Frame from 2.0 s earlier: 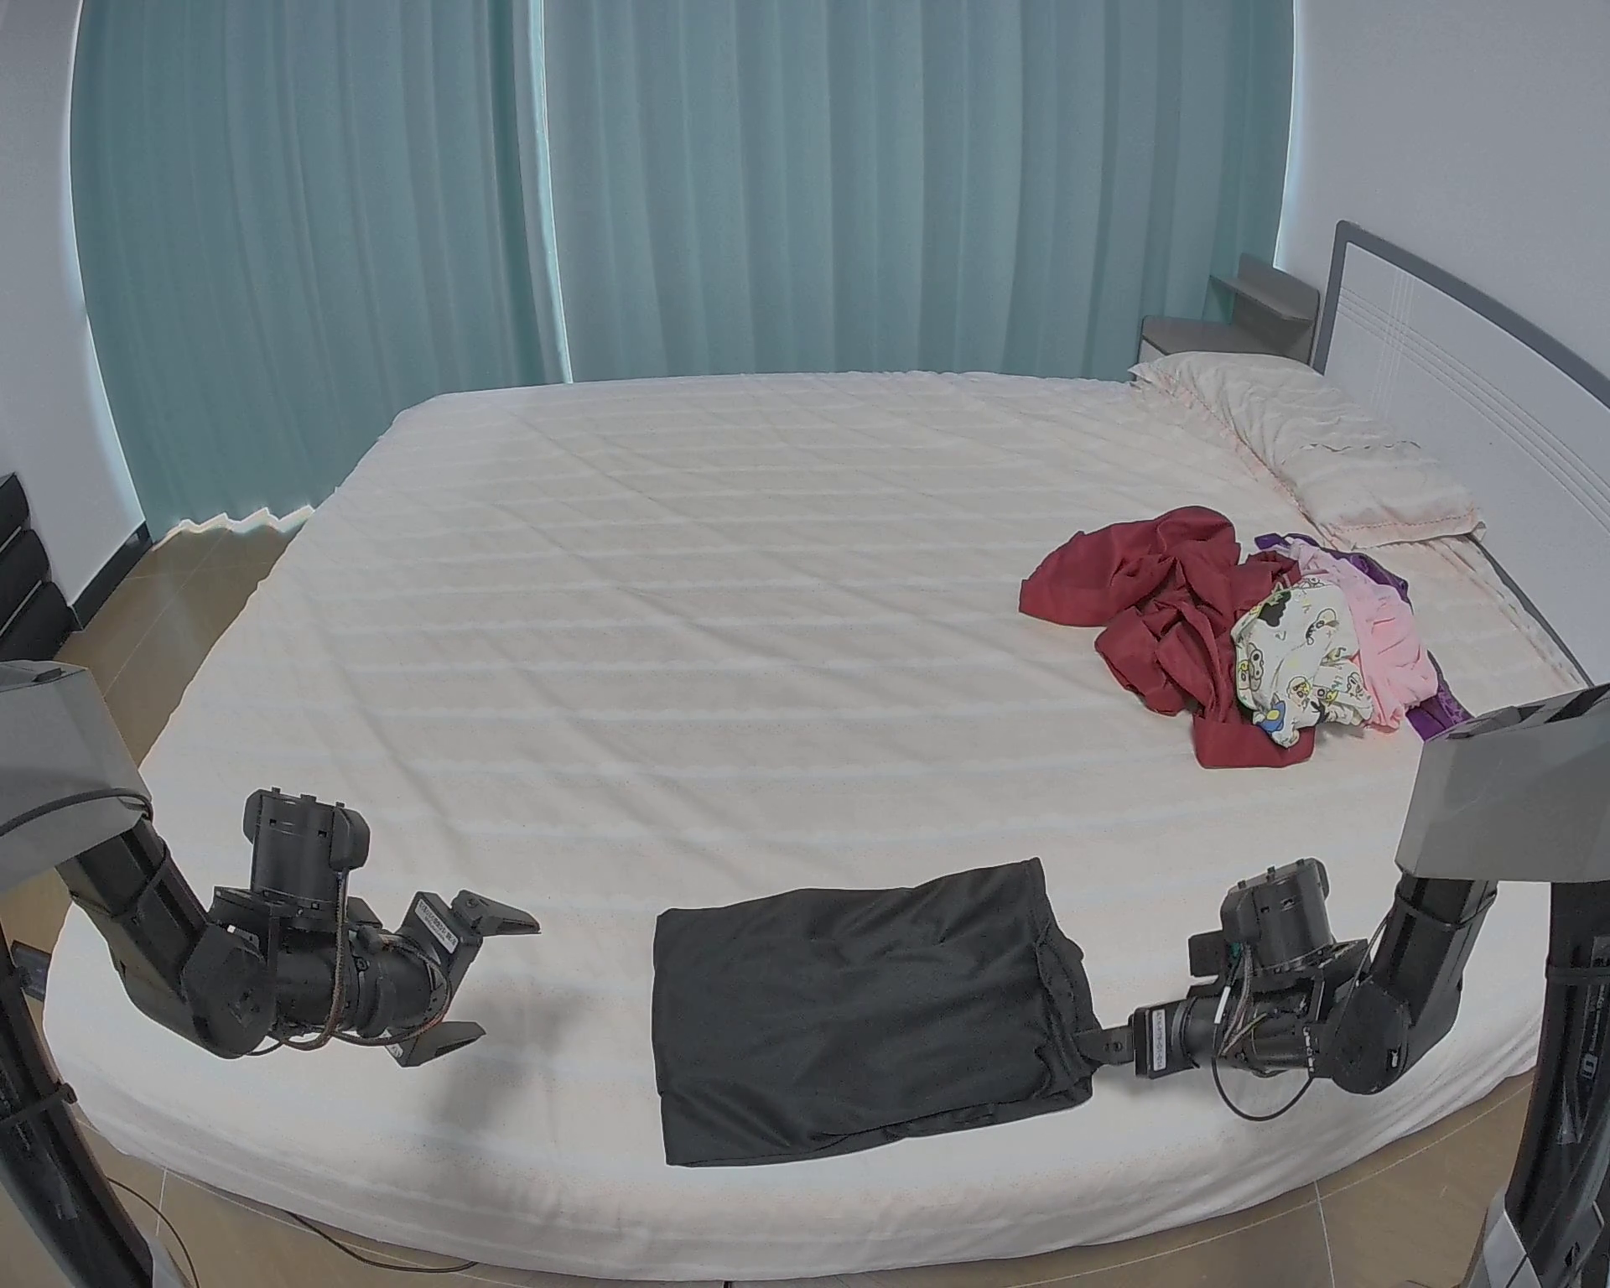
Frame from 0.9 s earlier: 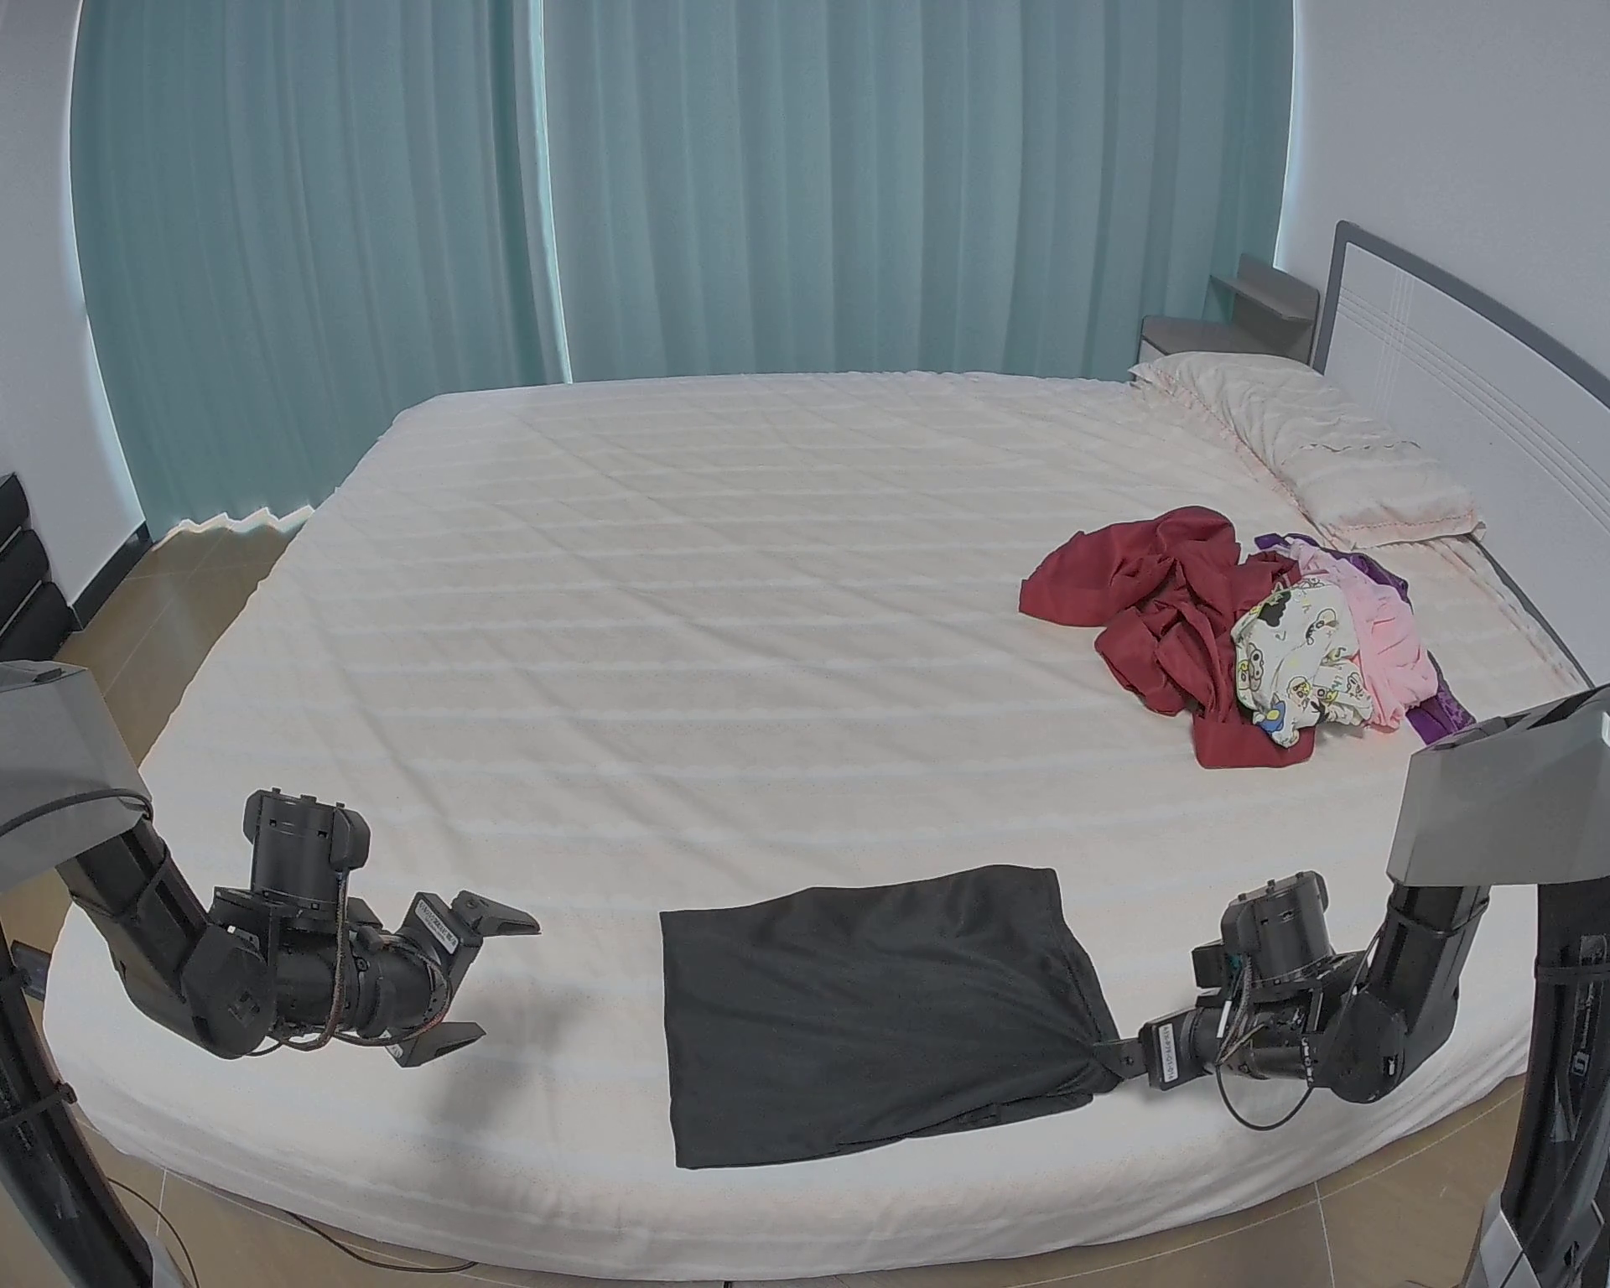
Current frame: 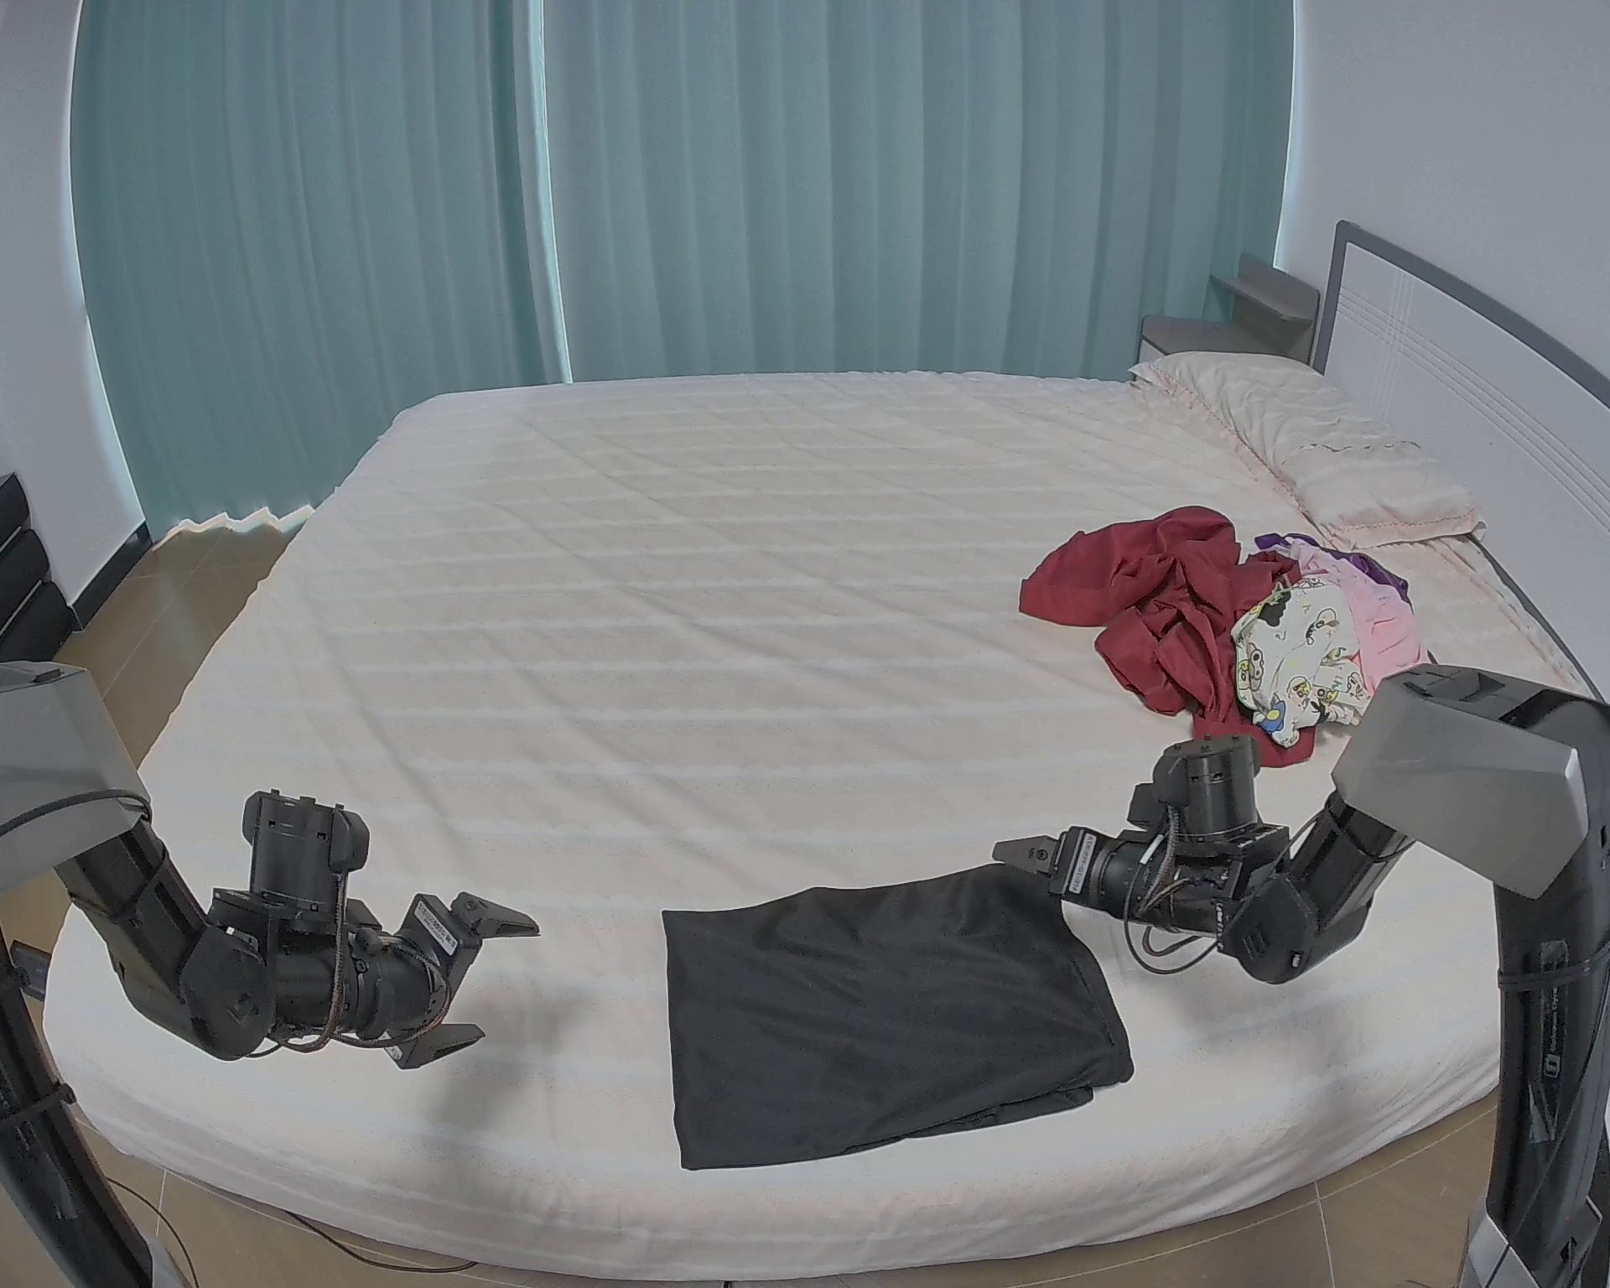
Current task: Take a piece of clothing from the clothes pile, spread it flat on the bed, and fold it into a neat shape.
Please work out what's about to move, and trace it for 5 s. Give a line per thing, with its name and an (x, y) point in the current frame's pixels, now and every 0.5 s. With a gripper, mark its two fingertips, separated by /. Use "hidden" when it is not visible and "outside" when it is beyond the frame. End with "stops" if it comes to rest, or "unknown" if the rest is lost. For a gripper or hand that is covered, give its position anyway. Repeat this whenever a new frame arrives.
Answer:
black folded garment: (883, 1019) (883, 1017) (883, 1015) (885, 1013) (888, 1011) (888, 1011) (883, 981) stops
robot's right gripper: (1002, 847)/(1084, 876) (972, 855)/(1055, 887) (1019, 851)/(1024, 853) (1054, 835)/(1058, 837) (1054, 842)/(1065, 848) (1041, 868)/(1122, 907) (1048, 975)/(1129, 990) (1065, 981)/(1114, 994) (1105, 996)/(1110, 997) (1075, 997)/(1156, 1009) (1083, 952)/(1161, 973)

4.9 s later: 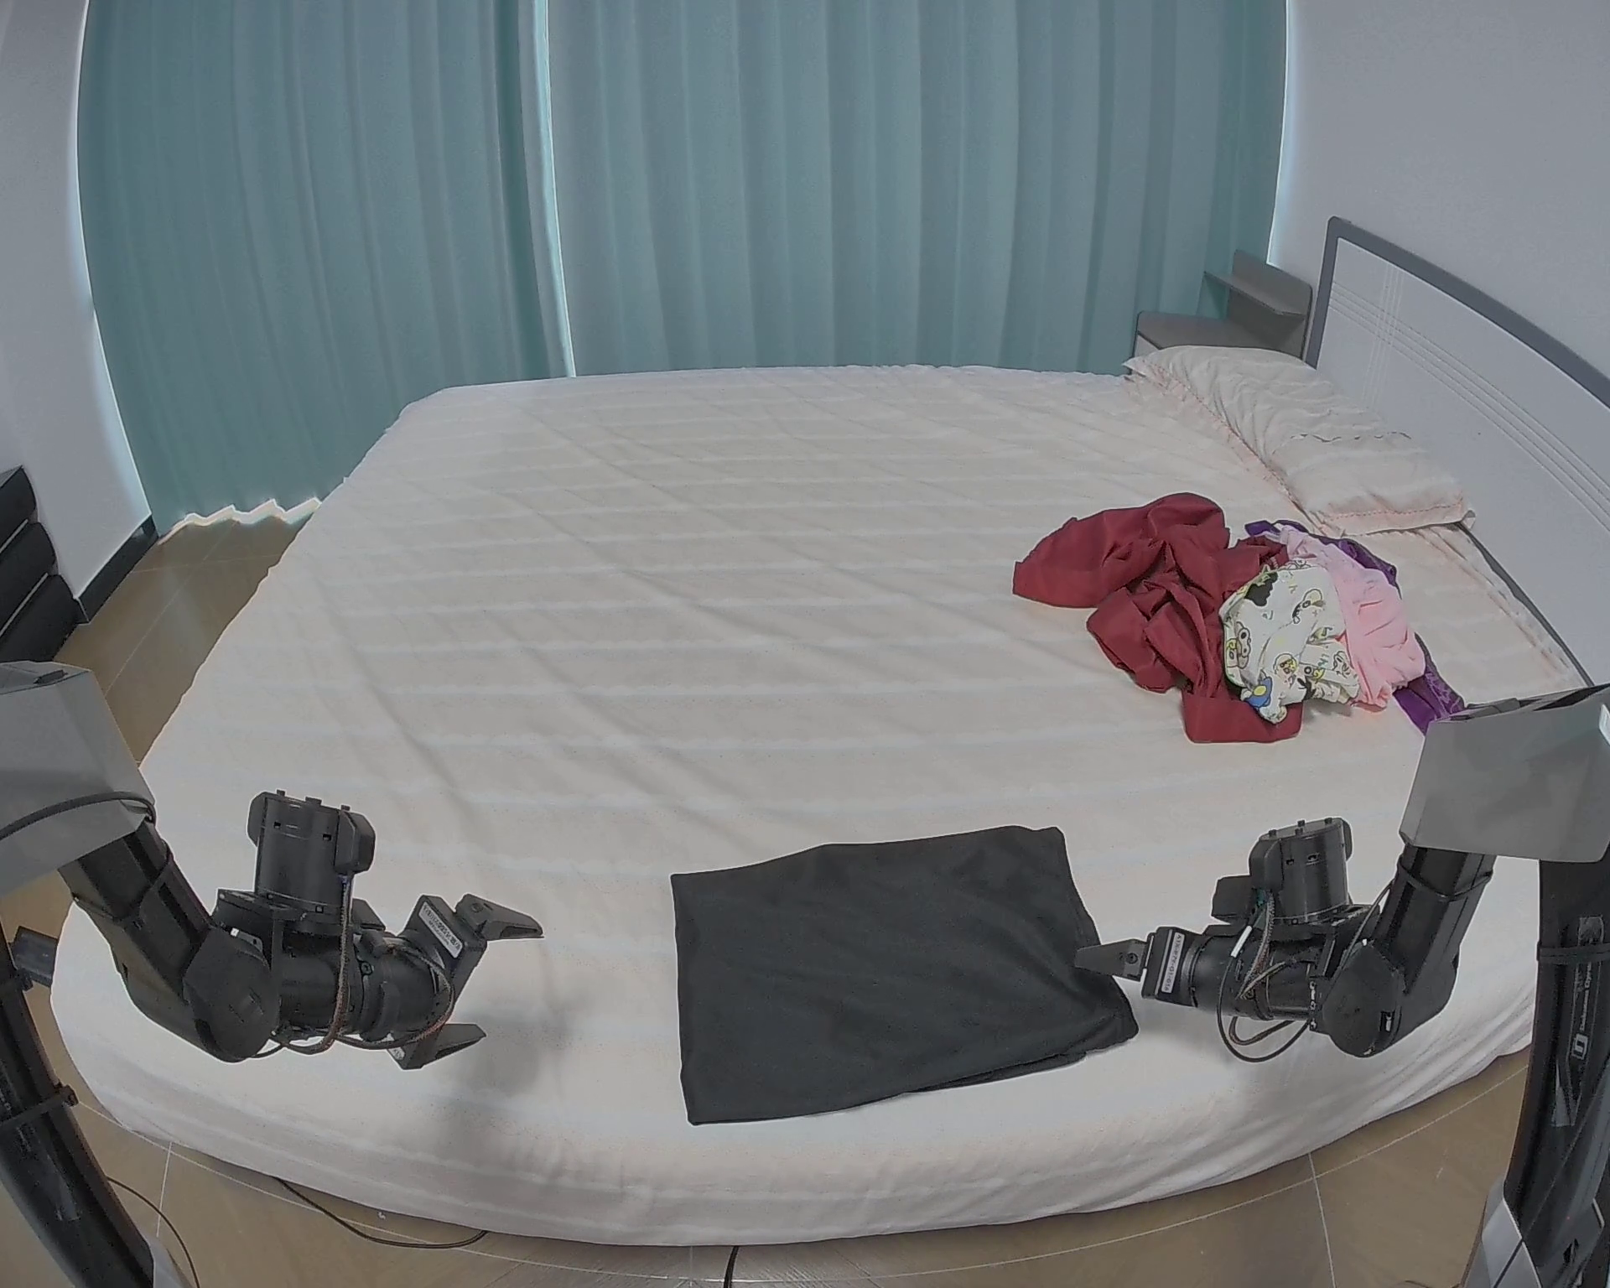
black folded garment: (890, 974) (875, 974) (826, 981) (797, 1006) (797, 1031) stops
robot's left gripper: (481, 1029)/(537, 931) (483, 1032)/(541, 935) (487, 1035)/(547, 939) (489, 1040)/(551, 946) (516, 1079)/(608, 1019) (533, 1072)/(637, 1040) (580, 1067)/(683, 1036) (611, 1063)/(714, 1030) (597, 1040)/(700, 1004) (564, 1046)/(664, 1011) (610, 1036)/(709, 1003)
robot's right gripper: (1082, 954)/(1161, 975) (1080, 952)/(1158, 973) (1070, 945)/(1148, 964) (1046, 956)/(1126, 972) (973, 987)/(1058, 994) (934, 997)/(1020, 991) (898, 1003)/(985, 992) (869, 1005)/(955, 992) stops

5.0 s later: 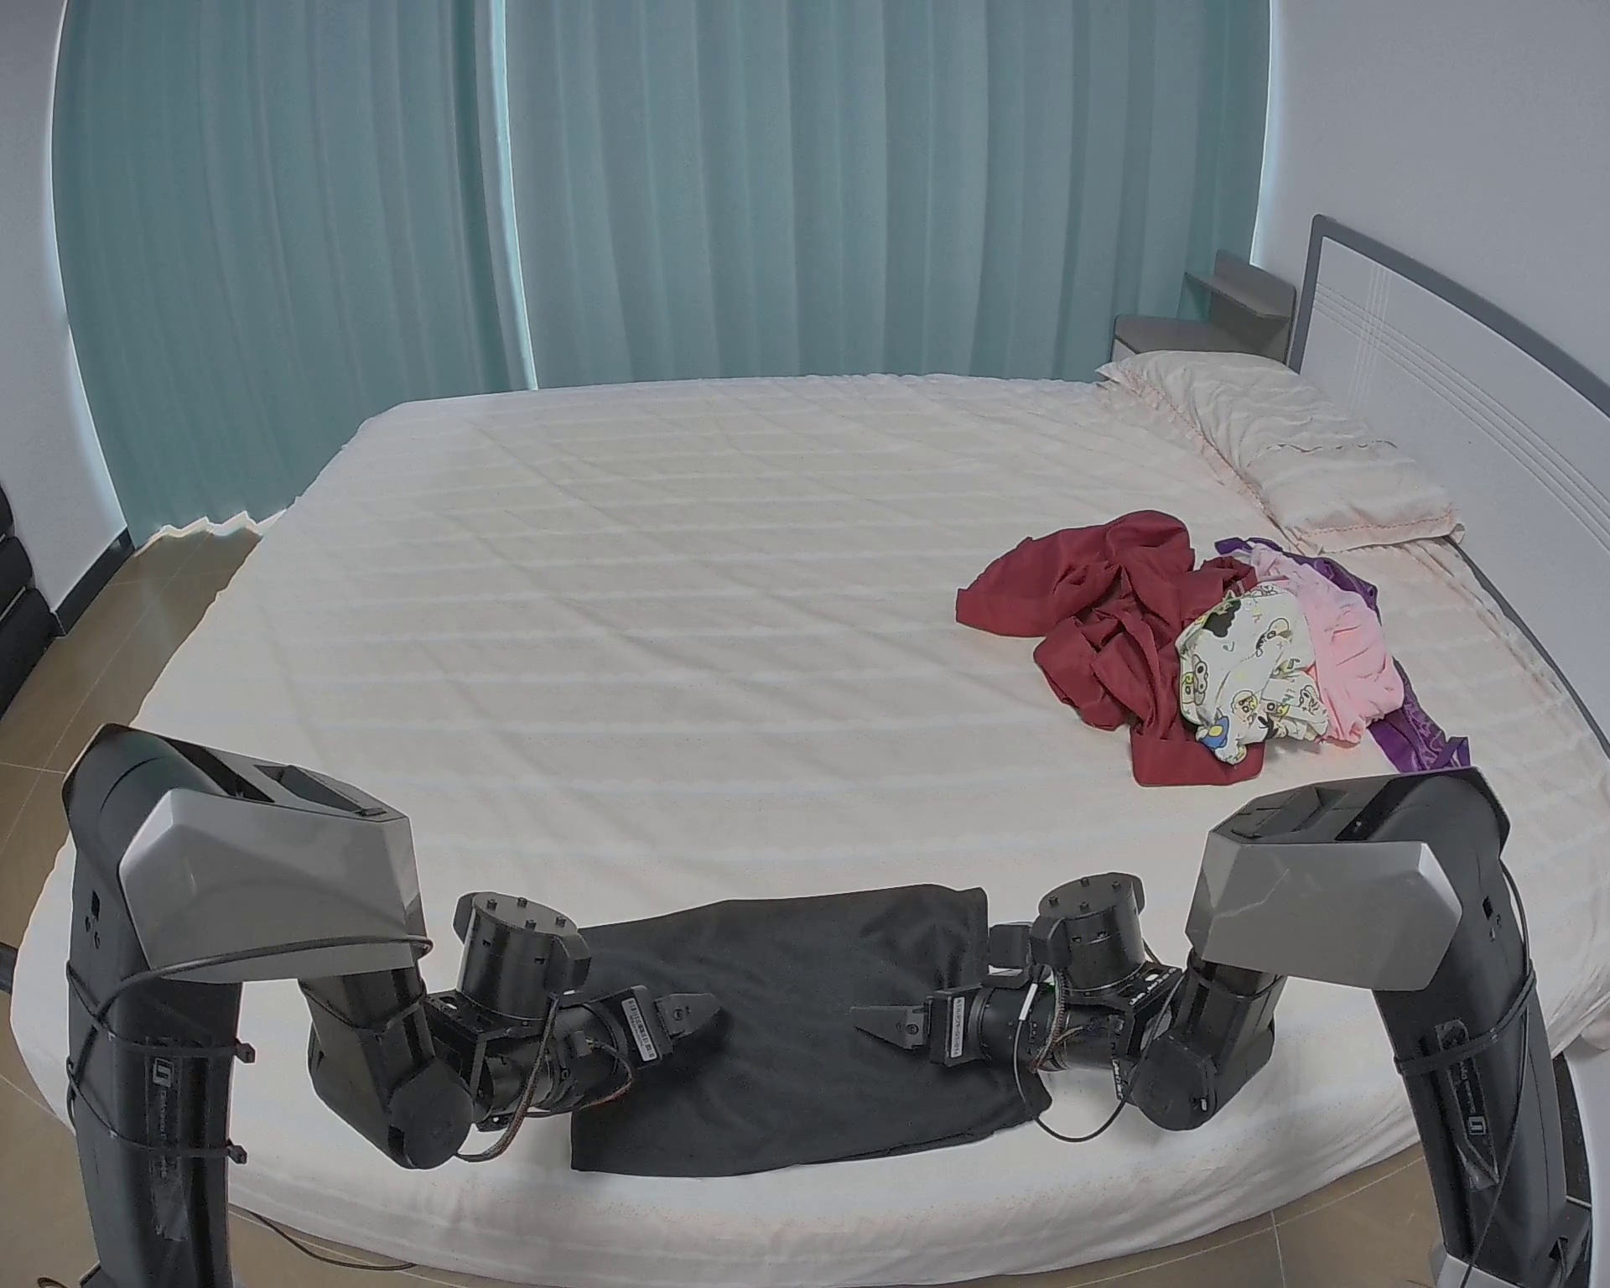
black folded garment: (795, 1029) (795, 1034) (800, 1029) (810, 1034) (815, 1031) (765, 1039) (794, 1016) (824, 992) (832, 989) (759, 1057) (724, 1091)
robot's left gripper: (610, 1036)/(709, 1003) (660, 1026)/(669, 1023) (662, 1010)/(670, 1005) (677, 1005)/(686, 999) (691, 992)/(700, 987) (695, 967)/(704, 962) (776, 916)/(786, 909) (877, 799)/(888, 790) (802, 866)/(812, 858) (609, 957)/(618, 950) (535, 1027)/(543, 1022)
robot's right gripper: (858, 1007)/(944, 993) (885, 1004)/(893, 1003) (893, 990)/(901, 989) (922, 987)/(929, 987) (930, 984)/(937, 984) (925, 952)/(1002, 962) (966, 906)/(1037, 924) (1021, 837)/(1083, 870) (1029, 829)/(1090, 863) (1025, 837)/(1086, 871) (1020, 845)/(1082, 878)

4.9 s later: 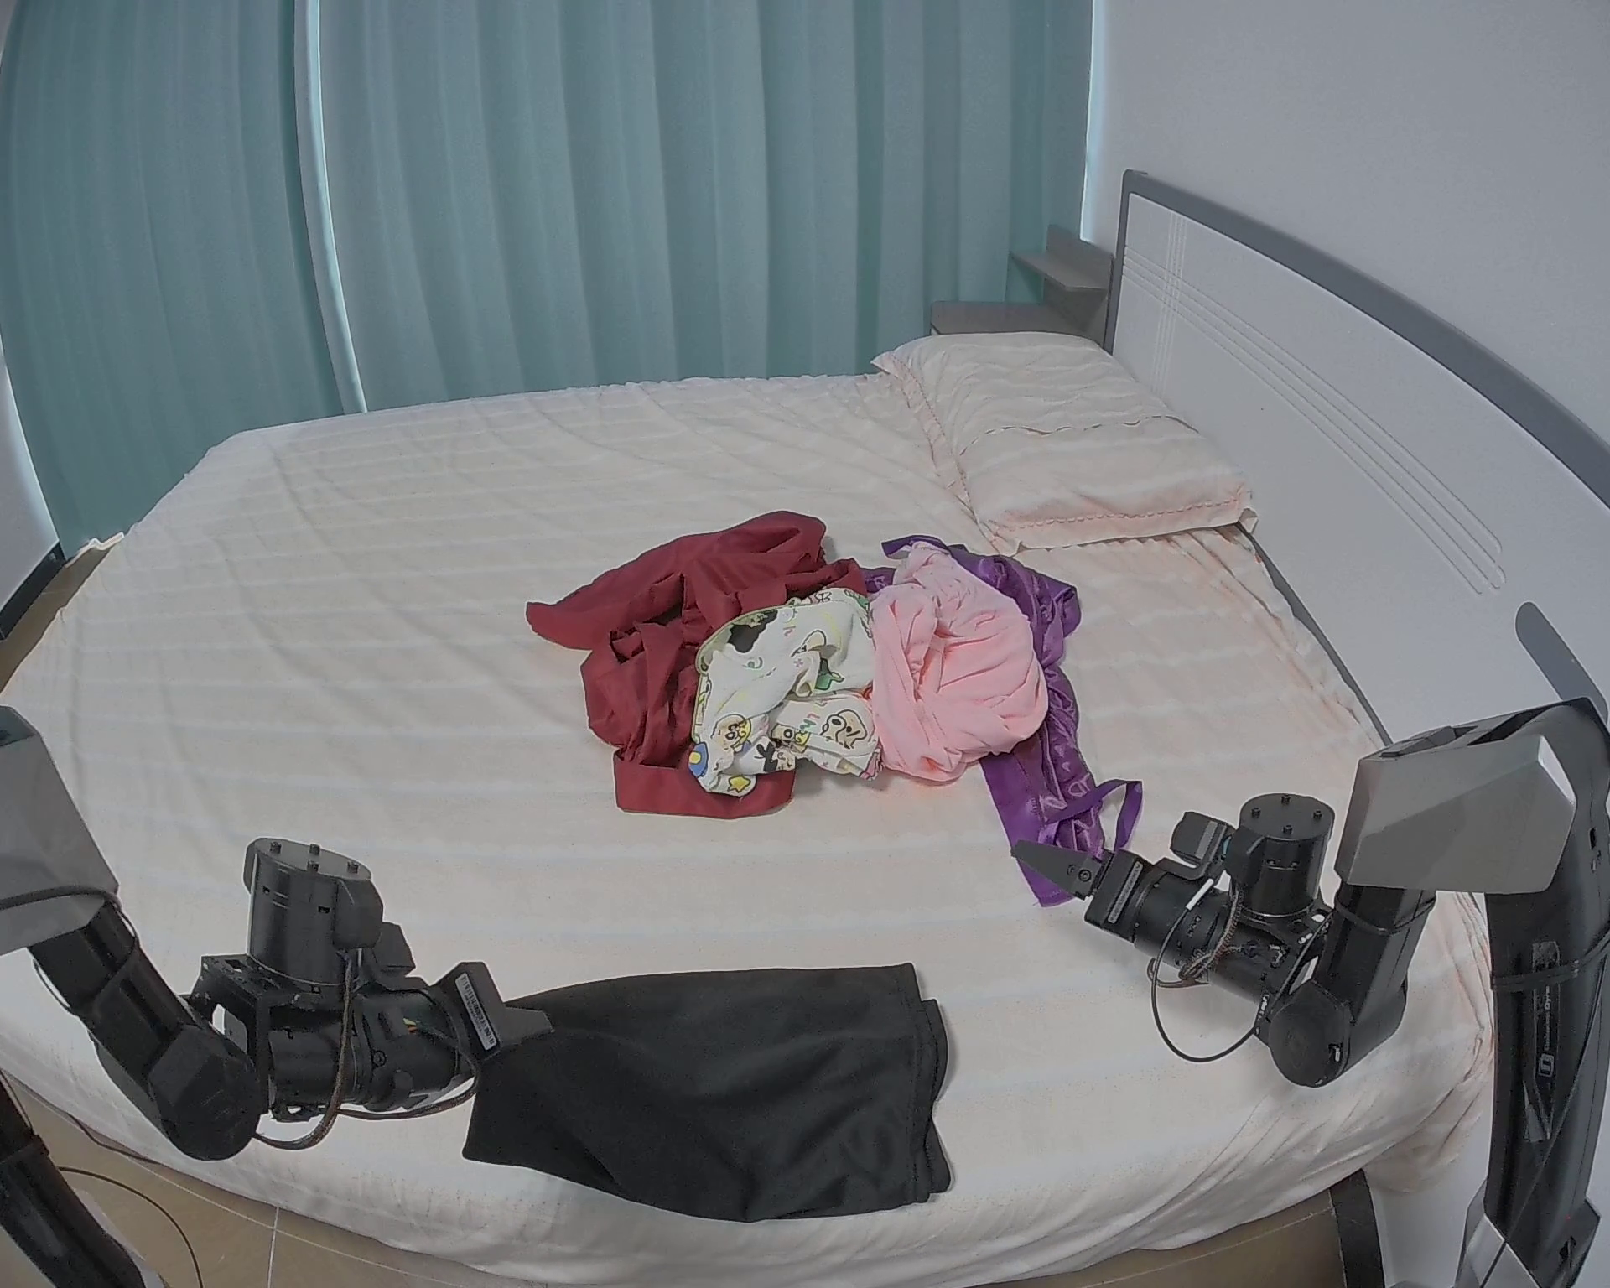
black folded garment: (724, 1089) (722, 1097) (720, 1097) (720, 1097) (707, 1092) (694, 1087) (696, 1089) (701, 1059) stops
robot's left gripper: (538, 1027)/(546, 1022) (482, 1099)/(571, 1061) (463, 1071)/(537, 1005) (492, 1041)/(519, 1017) (494, 1002)/(499, 997) (476, 980)/(483, 975) (438, 1035)/(504, 977) (438, 1067)/(502, 1010) (452, 1082)/(528, 1056) (451, 1081)/(534, 1094) (499, 1114)/(509, 1116)
robot's right gripper: (1020, 843)/(1082, 877) (1019, 849)/(1081, 882) (1015, 854)/(1078, 886) (1015, 855)/(1078, 887) (1010, 868)/(1074, 898) (1006, 873)/(1071, 903) (999, 889)/(1065, 916) (997, 898)/(1064, 924) (982, 918)/(1053, 937) (974, 940)/(1047, 953) (952, 1007)/(1028, 1007)

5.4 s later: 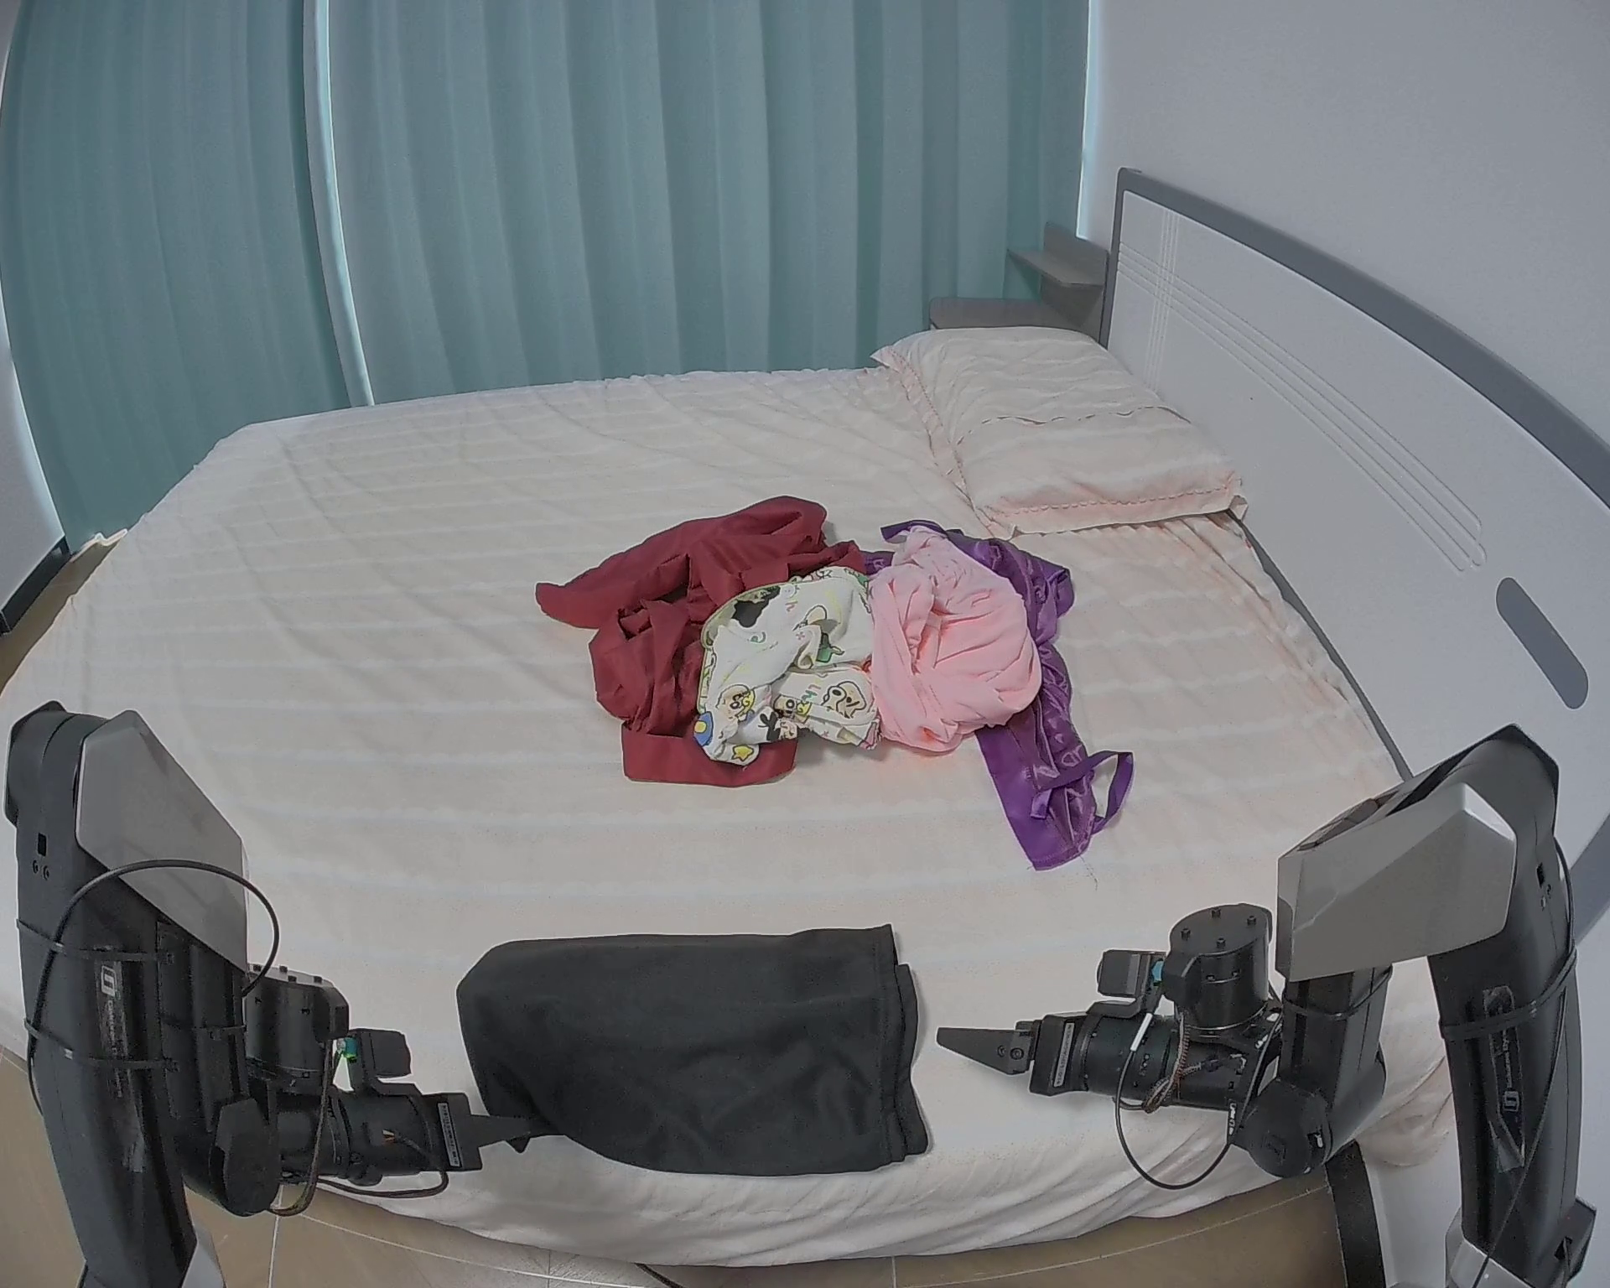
robot's left gripper: (514, 1126)/(519, 1126) (500, 1144)/(506, 1143) (436, 1111)/(520, 1098) (431, 989)/(496, 934) (467, 997)/(542, 947) (511, 942)/(516, 938) (493, 887)/(497, 883) (496, 893)/(500, 889) stops
robot's right gripper: (944, 1028)/(1021, 1024) (943, 1032)/(1020, 1027) (942, 1033)/(1019, 1027) (941, 1038)/(1019, 1029) (941, 1046)/(1020, 1034) (944, 1045)/(1022, 1033) (936, 1007)/(1012, 1000) (895, 932)/(972, 952) (812, 882)/(898, 908) (833, 918)/(849, 922) (872, 870)/(876, 872)

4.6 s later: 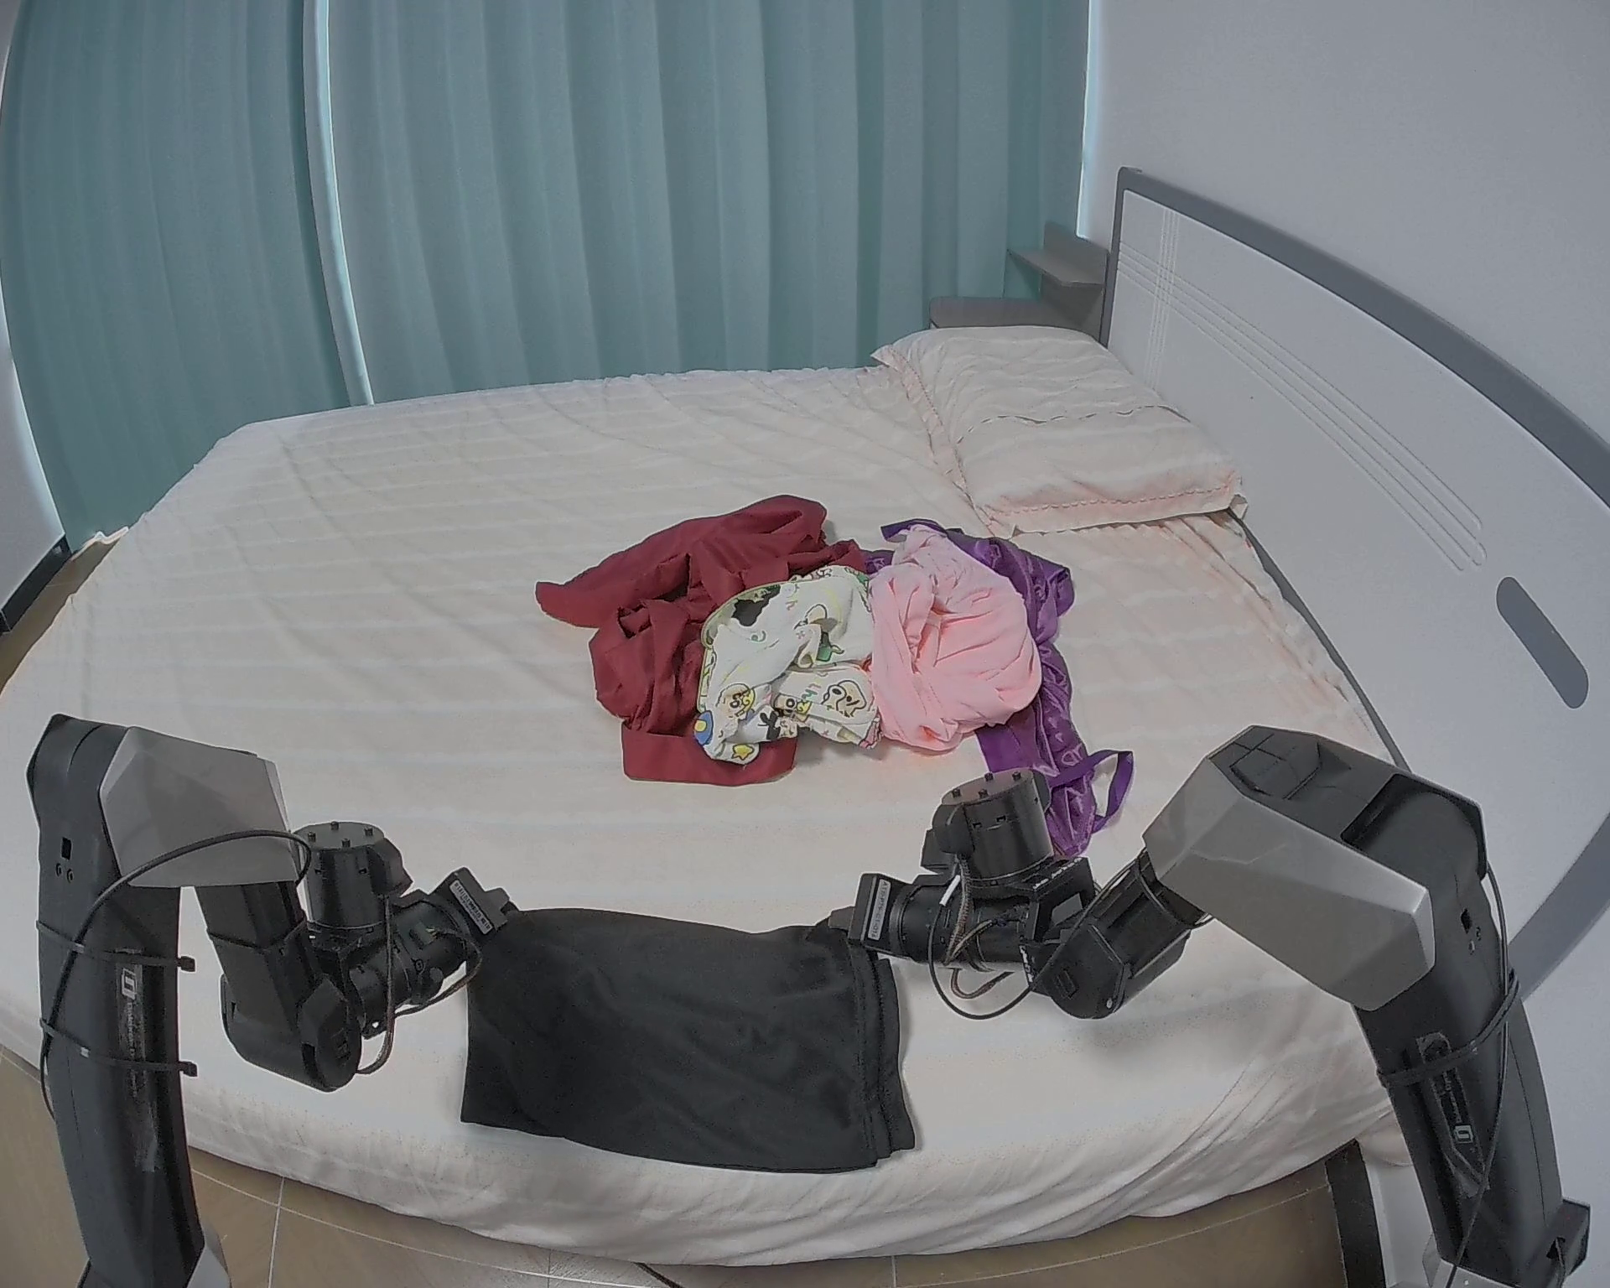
robot's left gripper: (499, 899)/(503, 895) (500, 901)/(504, 897) (472, 925)/(534, 871) (449, 872)/(502, 799) (551, 915)/(625, 850) (538, 970)/(623, 926) (530, 951)/(609, 895) (499, 962)/(582, 914) (465, 887)/(546, 829) (347, 794)/(430, 713) (166, 874)/(241, 803)
robot's right gripper: (838, 914)/(843, 915) (876, 870)/(880, 872) (854, 866)/(908, 889) (887, 832)/(970, 876) (924, 836)/(1005, 887) (923, 841)/(1005, 892) (927, 840)/(1009, 891) (929, 833)/(1011, 884) (984, 798)/(1066, 853) (1176, 748)/(1255, 799) (1433, 860)/(1482, 877)

